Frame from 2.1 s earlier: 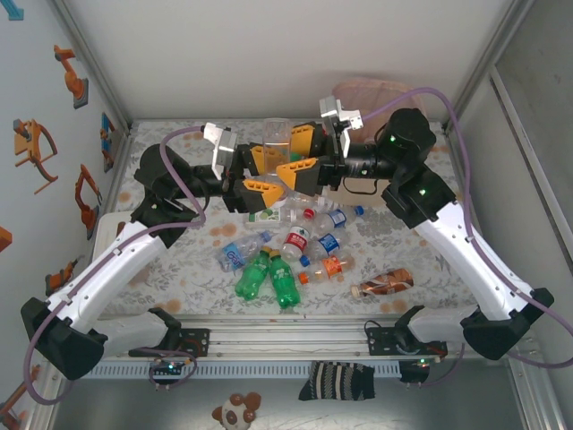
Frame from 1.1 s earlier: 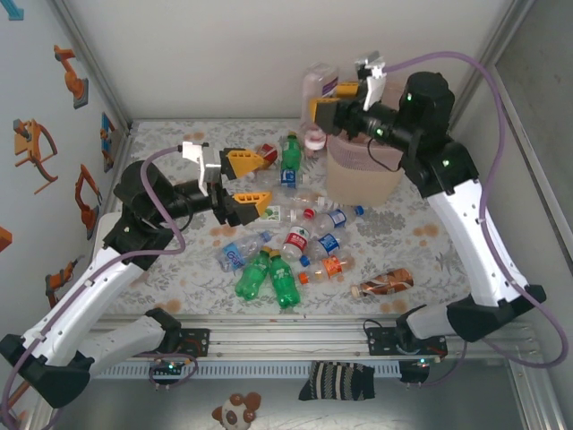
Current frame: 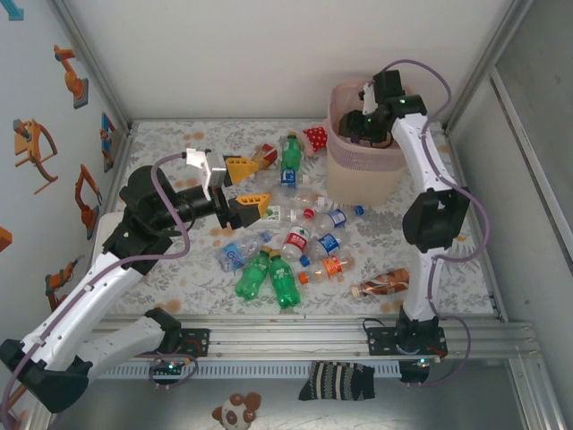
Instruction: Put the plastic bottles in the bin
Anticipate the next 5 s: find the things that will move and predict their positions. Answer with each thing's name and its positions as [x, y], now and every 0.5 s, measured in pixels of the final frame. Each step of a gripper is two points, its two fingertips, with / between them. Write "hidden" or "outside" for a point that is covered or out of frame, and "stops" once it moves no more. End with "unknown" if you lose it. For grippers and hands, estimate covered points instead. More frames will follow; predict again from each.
clear bottle with pale label: [357, 146] hidden hidden hidden [369, 154] [369, 154] [369, 154] [369, 154] [369, 154] hidden hidden
water bottle with light blue label: [243, 251] [243, 251] [243, 251] [243, 251] [243, 251] [243, 251] [243, 251] [244, 250] [245, 247] [248, 232] [257, 220]
robot's left gripper: [257, 164]/[269, 193] [254, 168]/[267, 196] [253, 169]/[266, 196] [251, 180]/[266, 203] [242, 211]/[257, 233] [225, 233]/[237, 256] [220, 240]/[233, 260] [225, 248]/[236, 265] [226, 251]/[236, 265] [228, 243]/[237, 255] [245, 210]/[254, 225]
robot's right gripper: [343, 132]/[361, 136] [335, 152]/[351, 157] [336, 145]/[357, 152] [349, 123]/[373, 129] [362, 107]/[388, 112] [366, 114]/[393, 119] [367, 118]/[394, 123] [366, 123]/[392, 127] [366, 127]/[392, 131] [373, 124]/[401, 127] [365, 125]/[389, 127]

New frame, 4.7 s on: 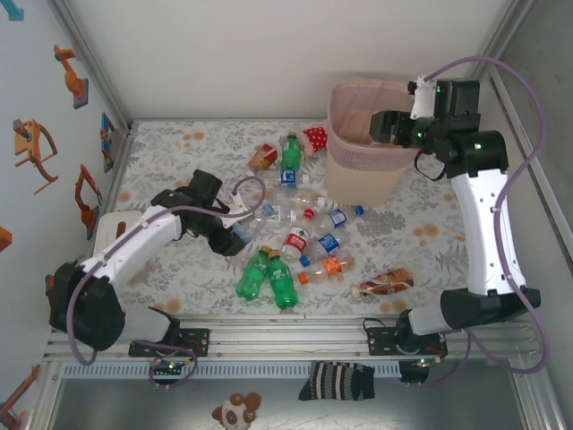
water bottle with light blue label: [249, 227] [263, 215] [277, 202] [292, 189] [294, 188] [305, 180] [350, 149] [387, 127] [388, 142] [381, 152] hidden
robot's left gripper: [231, 230]/[240, 243] [261, 198]/[267, 215] [292, 196]/[292, 216] [298, 196]/[296, 216] [300, 197]/[299, 216] [298, 190]/[299, 217] [282, 185]/[290, 214] [277, 188]/[285, 217] [275, 187]/[285, 215] [272, 190]/[283, 217] [266, 186]/[281, 211]
robot's right gripper: [374, 124]/[402, 127] [360, 123]/[379, 120] [326, 138]/[334, 118] [294, 169]/[299, 145] [290, 168]/[294, 153] [296, 159]/[301, 149] [348, 103]/[359, 99] [401, 77]/[413, 78] [388, 113]/[399, 114] [373, 140]/[385, 141] [369, 149]/[391, 149]

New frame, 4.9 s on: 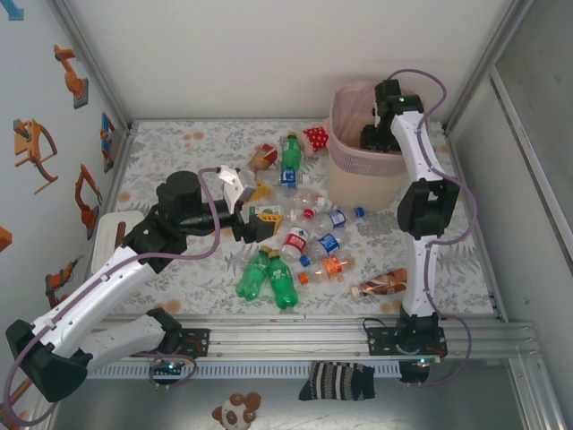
green soda bottle with yellow cap: [253, 274] [253, 274] [253, 274] [253, 274] [254, 274] [255, 275] [255, 265] [260, 224] [287, 197] [302, 185] [305, 182]
green soda bottle with yellow cap: [282, 281] [282, 281] [282, 281] [282, 281] [281, 281] [280, 281] [278, 282] [267, 285] [268, 285] [273, 283] [268, 285]
robot's left gripper: [269, 188]/[282, 213] [255, 188]/[275, 206] [249, 219]/[270, 227] [241, 264]/[263, 269] [241, 282]/[265, 289] [241, 286]/[261, 292] [240, 276]/[258, 281] [253, 241]/[270, 246] [294, 209]/[303, 220] [314, 199]/[317, 214] [317, 197]/[319, 212]
robot's right gripper: [369, 149]/[390, 150] [377, 129]/[402, 130] [387, 113]/[414, 115] [387, 122]/[415, 126] [385, 123]/[412, 127] [385, 124]/[412, 128] [386, 123]/[413, 127] [369, 127]/[391, 132] [331, 132]/[345, 127] [306, 145]/[316, 136] [301, 150]/[305, 145]

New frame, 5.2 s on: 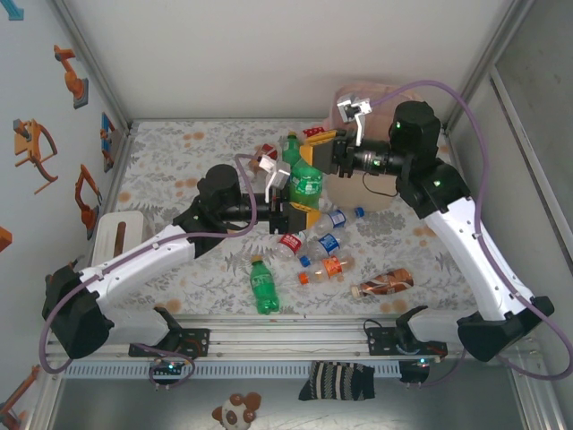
green soda bottle with yellow cap: [305, 182] [337, 154] [366, 129] [375, 132] [378, 137] [373, 147] hidden hidden hidden hidden hidden
robot's left gripper: [317, 197]/[319, 212] [307, 187]/[314, 206] [290, 192]/[300, 211] [281, 193]/[294, 212] [280, 194]/[292, 213] [273, 196]/[287, 213] [268, 198]/[284, 214] [252, 208]/[273, 214] [228, 238]/[251, 230] [243, 270]/[270, 260] [257, 294]/[284, 286]
robot's right gripper: [301, 150]/[305, 145] [314, 140]/[320, 137] [374, 86]/[384, 87] [383, 94]/[393, 95] [373, 120]/[382, 121] [365, 139]/[375, 141] [362, 142]/[380, 144] [374, 116]/[394, 118] [386, 119]/[408, 122] [386, 128]/[408, 131] [389, 129]/[411, 132]

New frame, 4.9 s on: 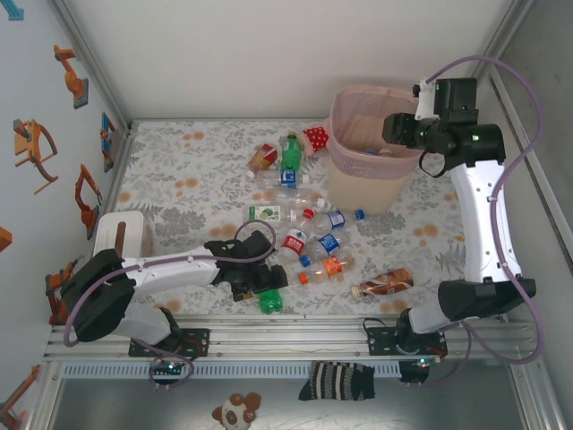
green soda bottle with yellow cap: [268, 285] [265, 285] [264, 284] [272, 245] [281, 220] [288, 204] [292, 201] [308, 180] [351, 121] [362, 121] [354, 136]
robot's left gripper: [255, 290]/[283, 281] [259, 298]/[282, 294] [260, 298]/[279, 297] [269, 252]/[286, 256] [276, 211]/[289, 221] [293, 208]/[300, 224] [298, 207]/[304, 224] [290, 197]/[301, 220] [271, 193]/[287, 215] [267, 192]/[283, 214] [266, 197]/[282, 217]
robot's right gripper: [389, 128]/[411, 131] [389, 134]/[411, 137] [390, 134]/[412, 137] [377, 141]/[396, 144] [337, 147]/[352, 144] [291, 179]/[299, 162] [286, 182]/[289, 174] [292, 170]/[296, 162] [357, 86]/[366, 84] [364, 91]/[372, 92] [347, 125]/[354, 126]

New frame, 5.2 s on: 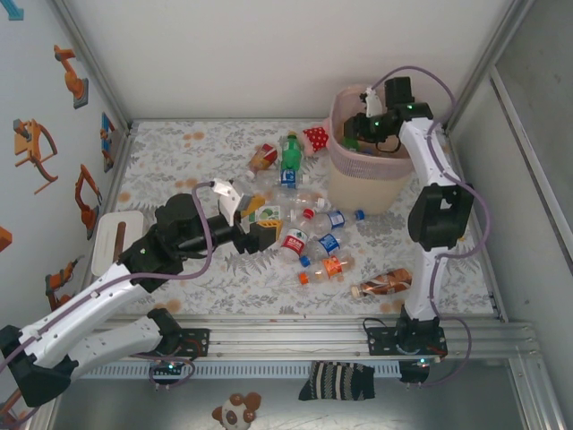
green soda bottle with yellow cap: [352, 142] [352, 150] [356, 151] [359, 151] [359, 151] [359, 151] [359, 151] [359, 151] [359, 151] hidden hidden
clear bottle with red label and cap: [296, 236] [296, 236] [296, 236] [296, 236] [296, 236] [295, 235] [295, 235] [295, 224] [296, 202] [302, 190] [307, 184]
robot's left gripper: [264, 197]/[280, 218] [261, 197]/[279, 217] [268, 202]/[286, 219] [280, 205]/[299, 218] [281, 232]/[301, 241] [283, 239]/[304, 248] [283, 242]/[303, 249] [285, 236]/[302, 242] [284, 215]/[300, 221] [299, 201]/[310, 212] [307, 195]/[315, 208]
robot's right gripper: [344, 134]/[351, 135] [339, 140]/[352, 143] [354, 116]/[371, 118] [371, 120]/[390, 121] [378, 139]/[399, 139] [380, 141]/[400, 141] [379, 142]/[400, 143] [381, 142]/[402, 142] [372, 140]/[390, 141] [345, 134]/[357, 133] [316, 141]/[323, 138]

